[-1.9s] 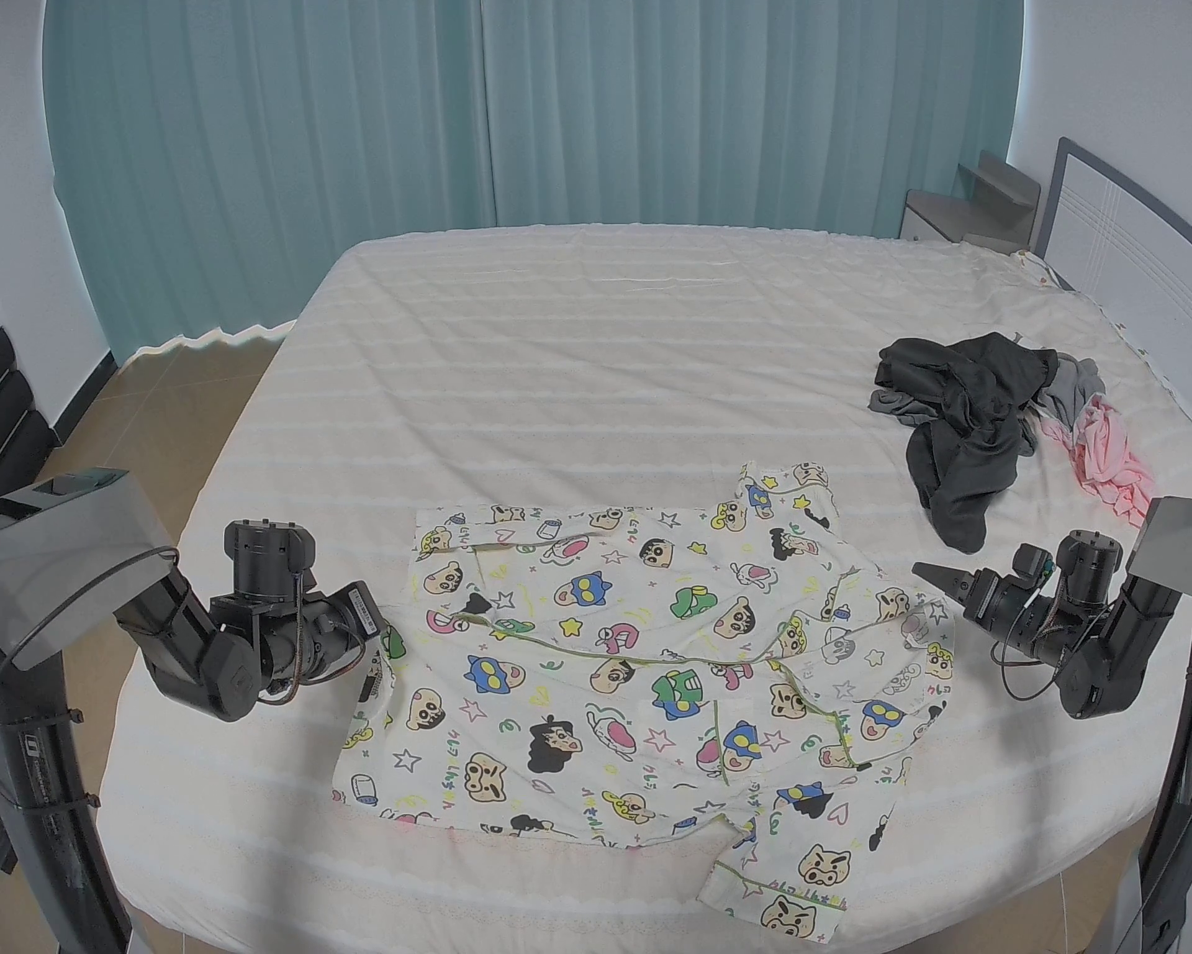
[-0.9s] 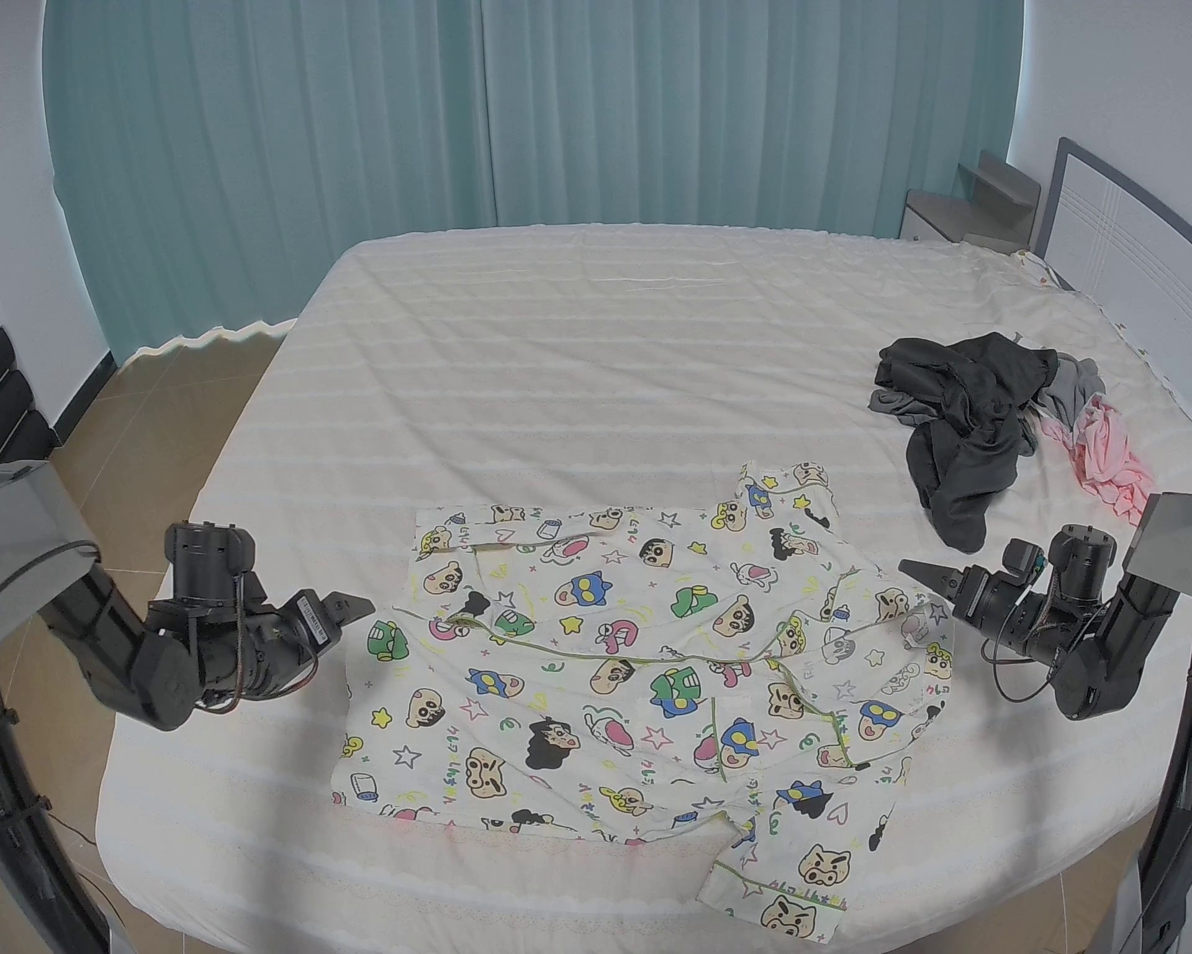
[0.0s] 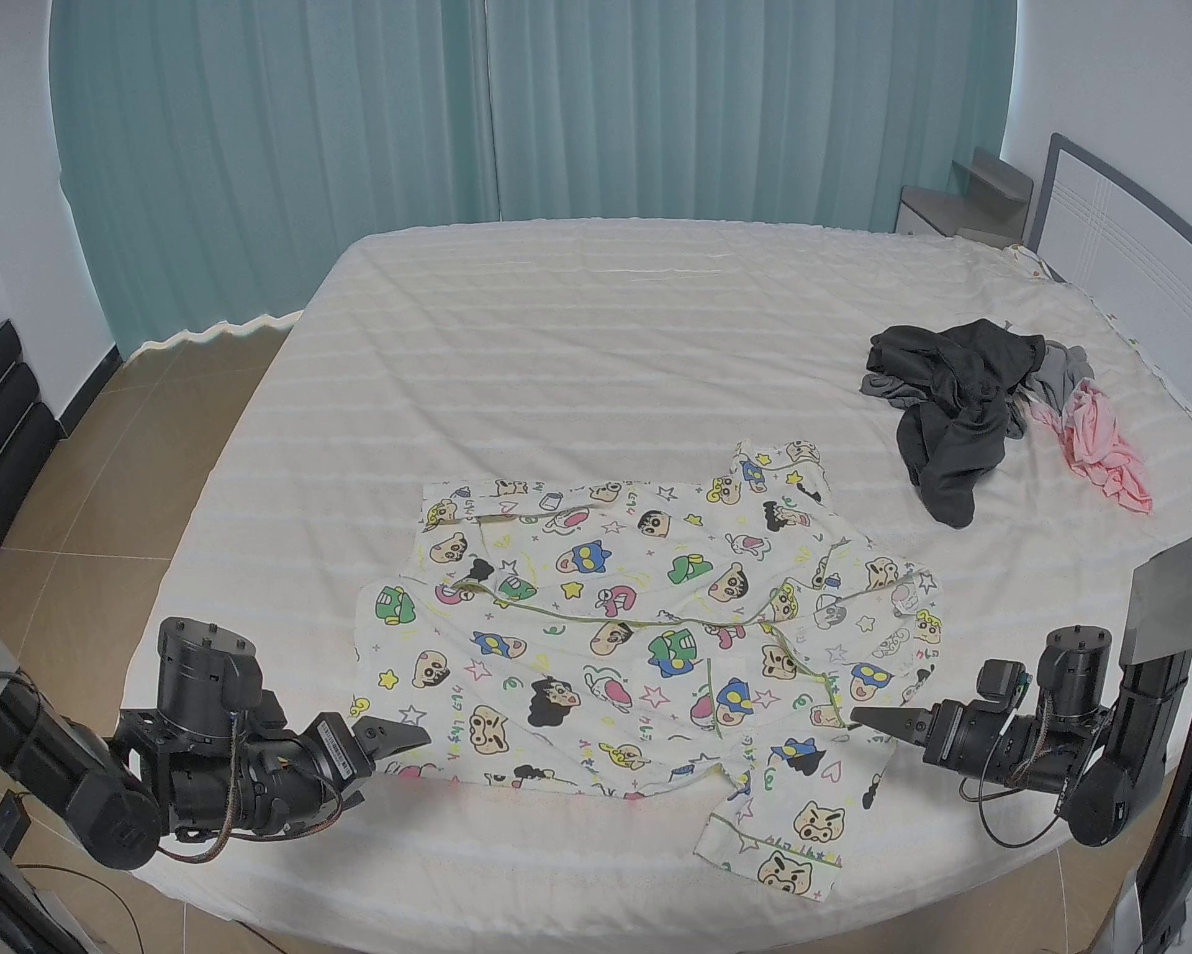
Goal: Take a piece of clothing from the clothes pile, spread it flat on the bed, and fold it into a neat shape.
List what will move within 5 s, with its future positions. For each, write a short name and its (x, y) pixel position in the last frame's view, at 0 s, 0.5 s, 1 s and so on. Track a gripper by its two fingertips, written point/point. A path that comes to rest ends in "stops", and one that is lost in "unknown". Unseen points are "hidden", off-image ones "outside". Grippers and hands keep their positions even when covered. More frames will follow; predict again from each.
white cartoon-print pajama shirt: (658, 650) (656, 626) (656, 626) (656, 626) (654, 626) (651, 626) (650, 627) (650, 629) (650, 633) (648, 642) (647, 655)
left gripper: (432, 738)/(369, 792) (417, 693)/(387, 745) (420, 693)/(395, 740) (417, 703)/(402, 732) (401, 726)/(397, 733) (389, 736)/(385, 743) (388, 747)/(385, 753) (392, 762)/(388, 769) (390, 779)/(386, 787) (383, 806)/(380, 814) (389, 838)/(386, 845)
right gripper: (851, 712)/(855, 719) (849, 721)/(853, 727) (853, 716)/(857, 723) (850, 729)/(854, 735) (824, 778)/(835, 788) (788, 824)/(814, 840) (789, 833)/(810, 848) (819, 836)/(823, 842) (846, 835)/(850, 841) (865, 839)/(868, 845) (875, 851)/(879, 856)

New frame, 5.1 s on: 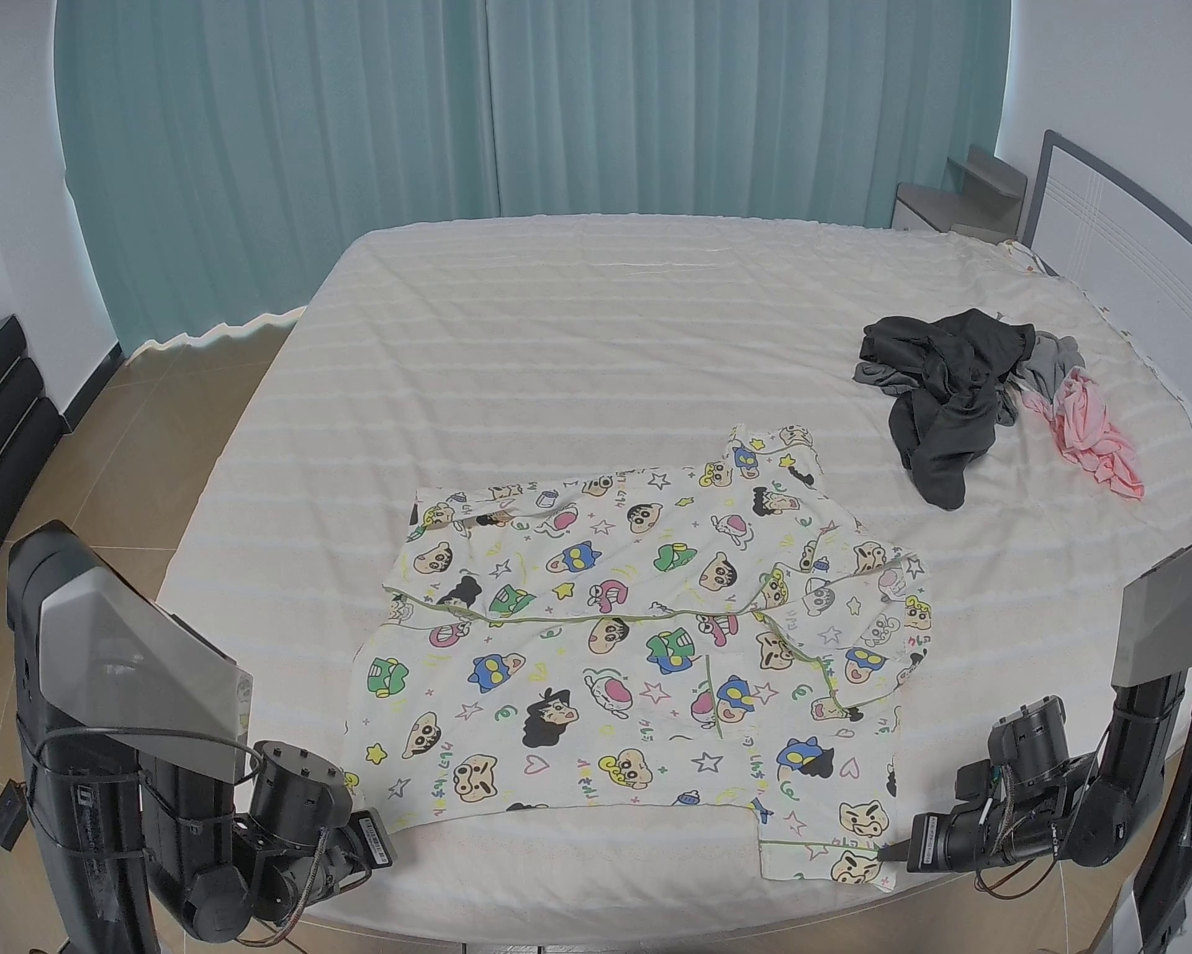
white cartoon-print pajama shirt: (646, 658) (645, 666) (644, 668) (645, 674) (646, 706) (646, 736) (645, 753) stops
left gripper: (391, 844)/(387, 852) (387, 851)/(383, 858) (398, 833)/(381, 862) (413, 795)/(377, 855) (404, 743)/(360, 816) (399, 686)/(349, 767) (411, 603)/(362, 682) (457, 527)/(407, 597) (468, 527)/(418, 595) (469, 544)/(420, 615) (470, 562)/(422, 634)
right gripper: (877, 853)/(881, 859) (879, 867)/(882, 872) (870, 869)/(882, 877) (859, 851)/(882, 863) (869, 783)/(889, 799) (876, 714)/(892, 733) (868, 639)/(884, 659) (866, 624)/(883, 645) (863, 630)/(880, 649) (860, 636)/(877, 655) (857, 643)/(873, 660)

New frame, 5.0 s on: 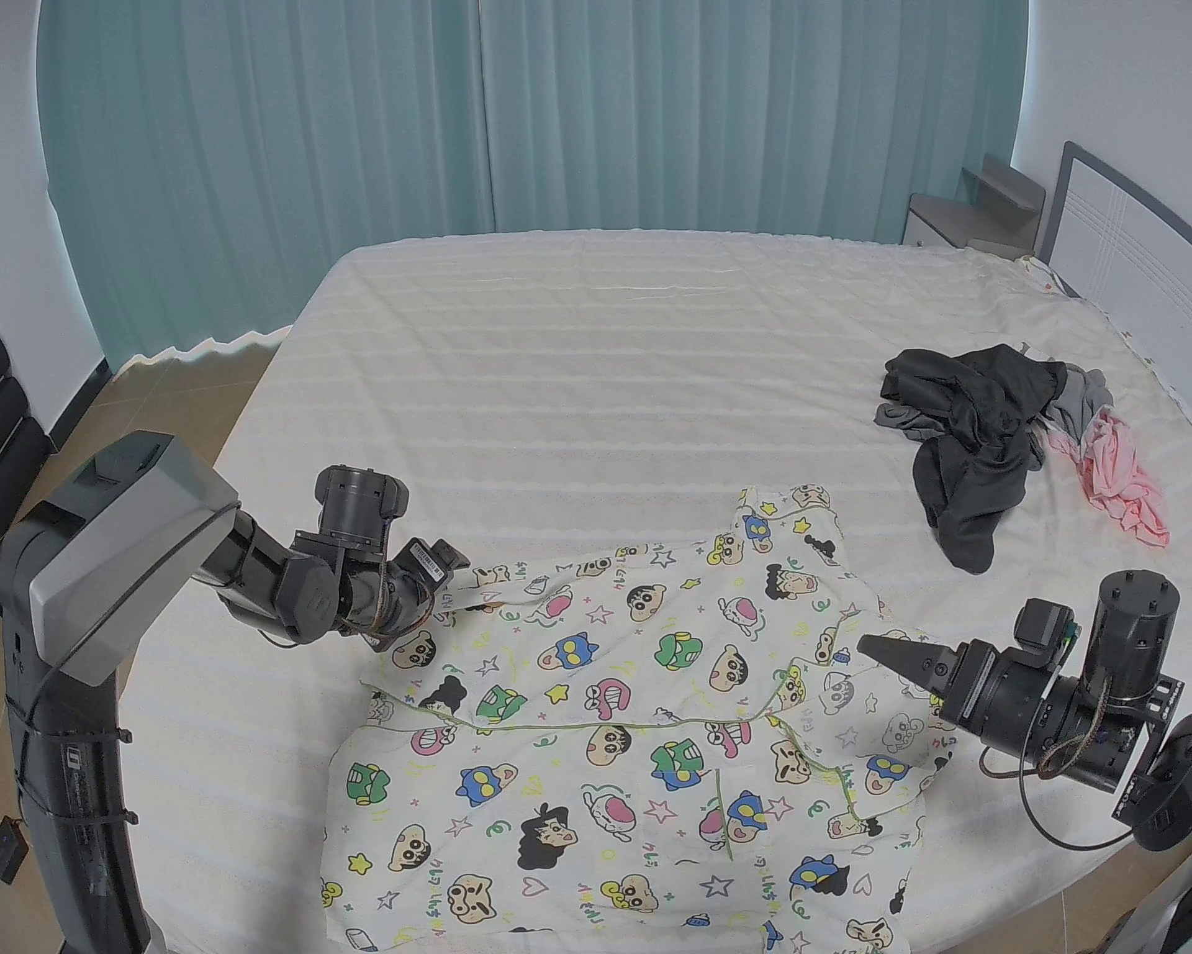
left gripper: (469, 561)/(421, 634) (473, 578)/(434, 629) (457, 593)/(445, 610) (455, 589)/(443, 609) (464, 565)/(429, 621) (436, 559)/(430, 567) (430, 525)/(425, 533) (430, 522)/(425, 531) (418, 489)/(392, 548) (391, 518)/(341, 593) (389, 574)/(341, 655)
right gripper: (857, 643)/(873, 660) (852, 647)/(870, 664) (847, 652)/(866, 669) (847, 652)/(866, 669) (845, 655)/(863, 672) (840, 662)/(859, 678) (839, 663)/(858, 680) (838, 667)/(857, 684) (849, 648)/(867, 666) (855, 547)/(889, 580) (832, 497)/(876, 537)

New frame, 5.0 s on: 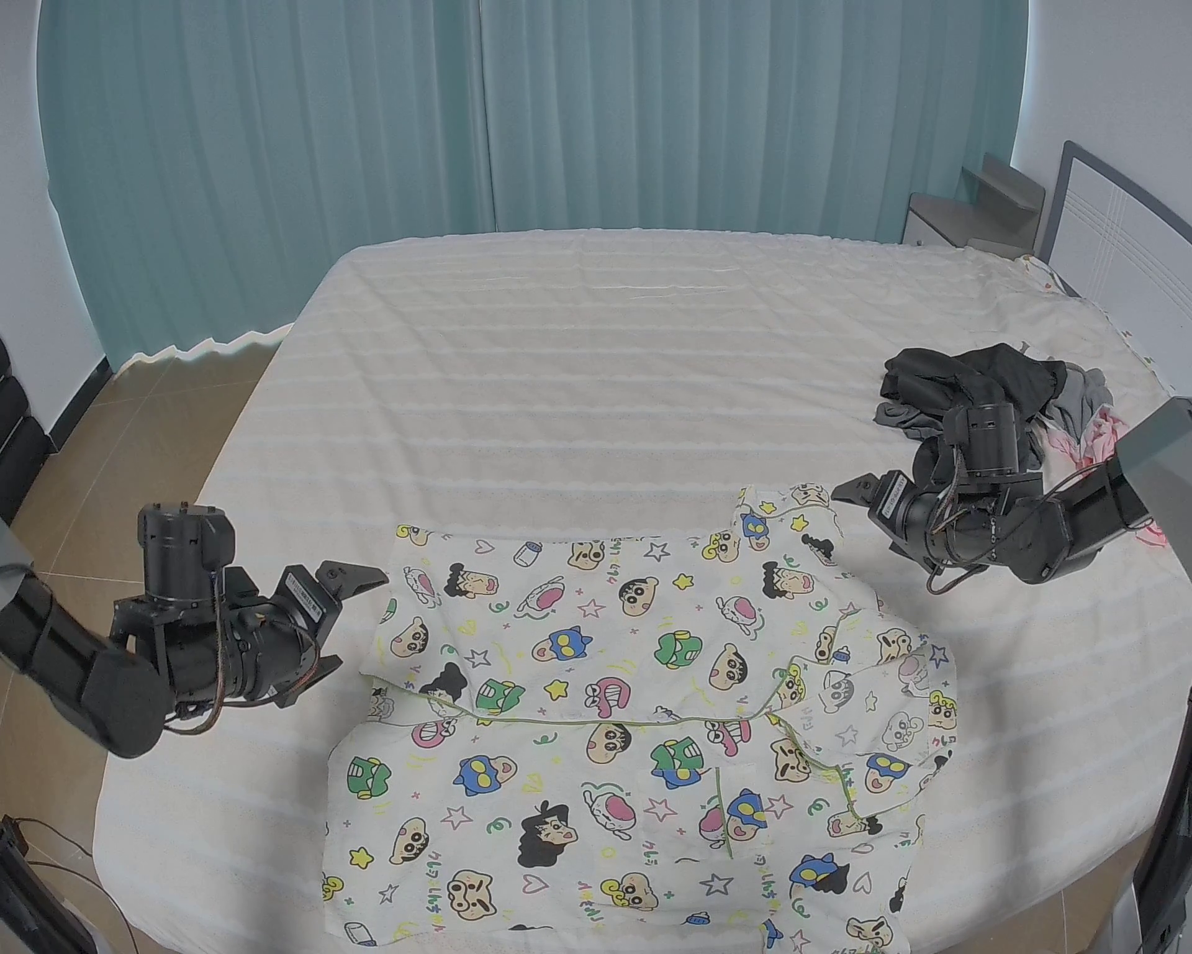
white cartoon-print pajama shirt: (639, 745) (639, 745) (639, 746) (638, 754) (636, 772) (635, 775) (636, 774) (639, 769) (639, 762) (637, 736) (635, 680)
left gripper: (389, 578)/(341, 660) (389, 603)/(346, 686) (392, 606)/(347, 688) (397, 610)/(352, 692) (403, 616)/(357, 698) (406, 620)/(360, 702) (406, 617)/(359, 699) (404, 619)/(358, 699) (406, 620)/(359, 700) (413, 627)/(366, 709) (399, 679)/(349, 751)
right gripper: (831, 494)/(875, 535) (830, 519)/(876, 566) (827, 524)/(874, 572) (821, 523)/(870, 572) (815, 517)/(865, 566) (803, 513)/(843, 552) (812, 516)/(819, 524) (810, 486)/(817, 497) (815, 486)/(830, 511) (838, 521)/(870, 557) (881, 587)/(925, 629)

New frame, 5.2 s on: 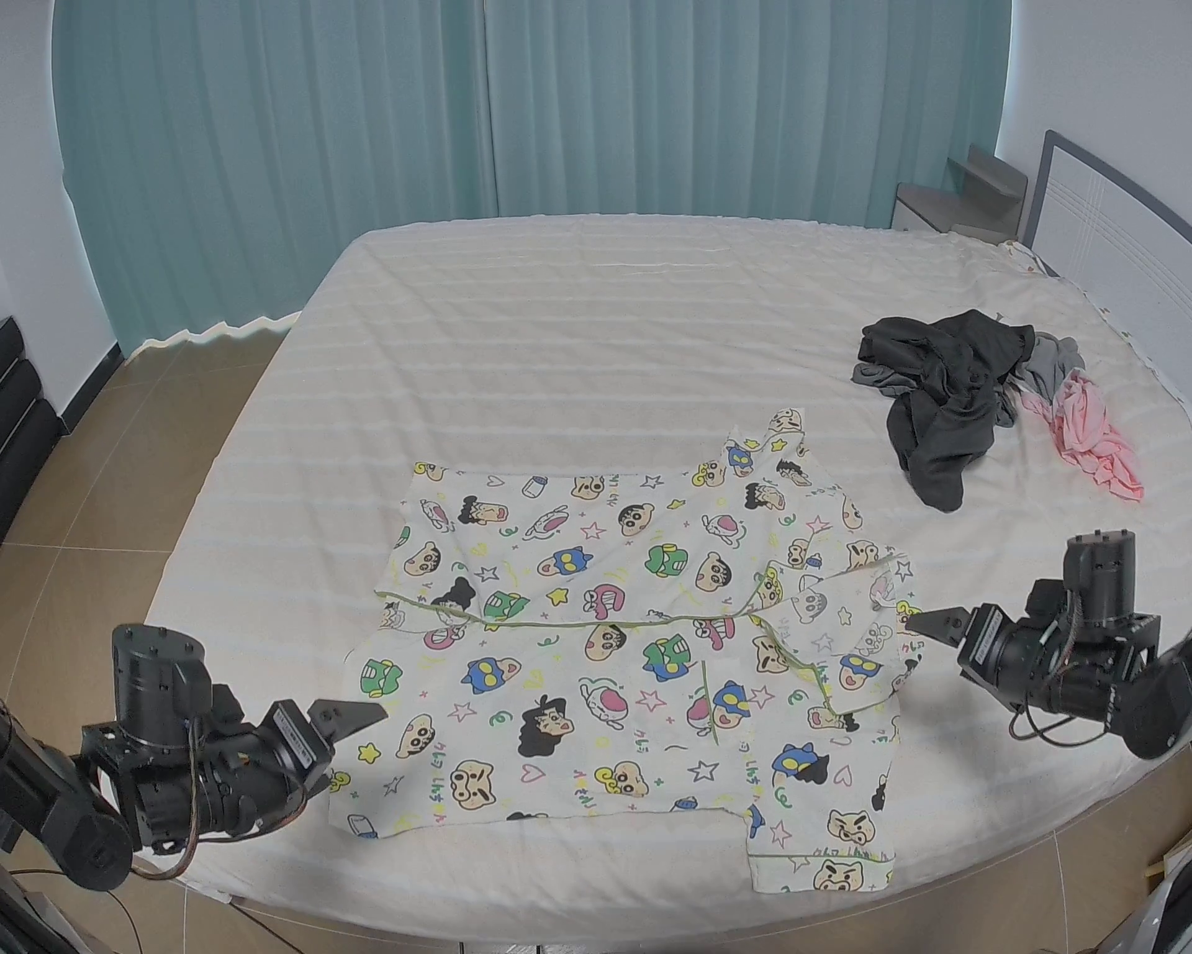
white cartoon-print pajama shirt: (633, 650) (631, 626) (629, 607) stops
left gripper: (387, 712)/(335, 777) (399, 729)/(355, 782) (410, 744)/(373, 787) (419, 749)/(385, 786) (425, 760)/(395, 783) (405, 766)/(385, 780) (386, 771)/(375, 778) (367, 759)/(361, 764) (359, 752)/(355, 757) (359, 752)/(355, 758) (356, 762)/(353, 767)
right gripper: (903, 622)/(950, 665) (899, 669)/(944, 708) (894, 710)/(937, 745) (885, 723)/(927, 757) (883, 727)/(926, 760) (870, 746)/(910, 776) (856, 765)/(895, 791) (839, 786)/(873, 811) (817, 817)/(850, 836) (836, 822)/(846, 831) (848, 831)/(852, 838)

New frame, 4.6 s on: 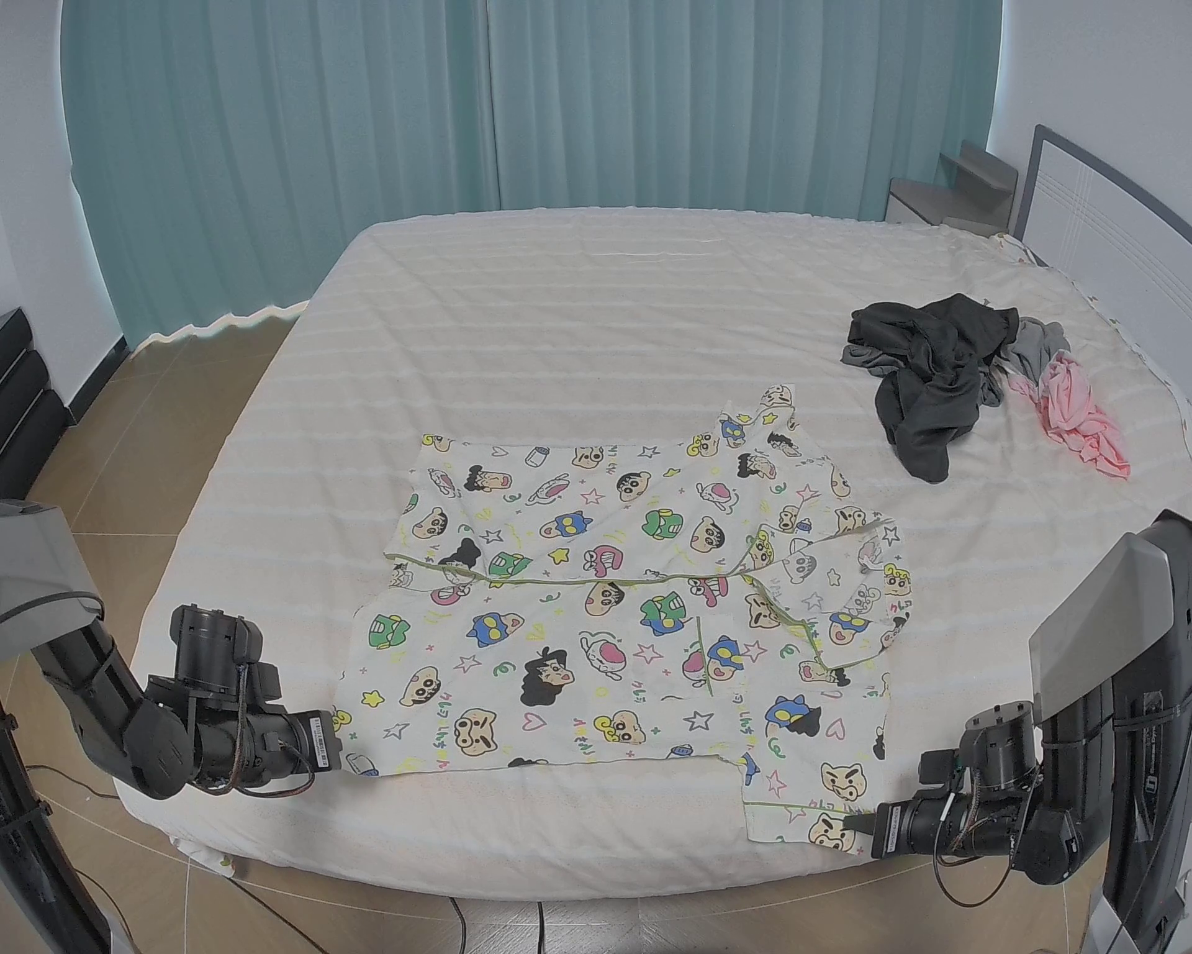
left gripper: (360, 753)/(356, 758) (356, 764)/(352, 769) (348, 755)/(345, 771) (395, 732)/(348, 777) (412, 721)/(361, 764) (419, 715)/(367, 755) (409, 719)/(363, 751) (399, 722)/(358, 748) (426, 729)/(384, 758) (395, 749)/(387, 757) (380, 766)/(374, 769)

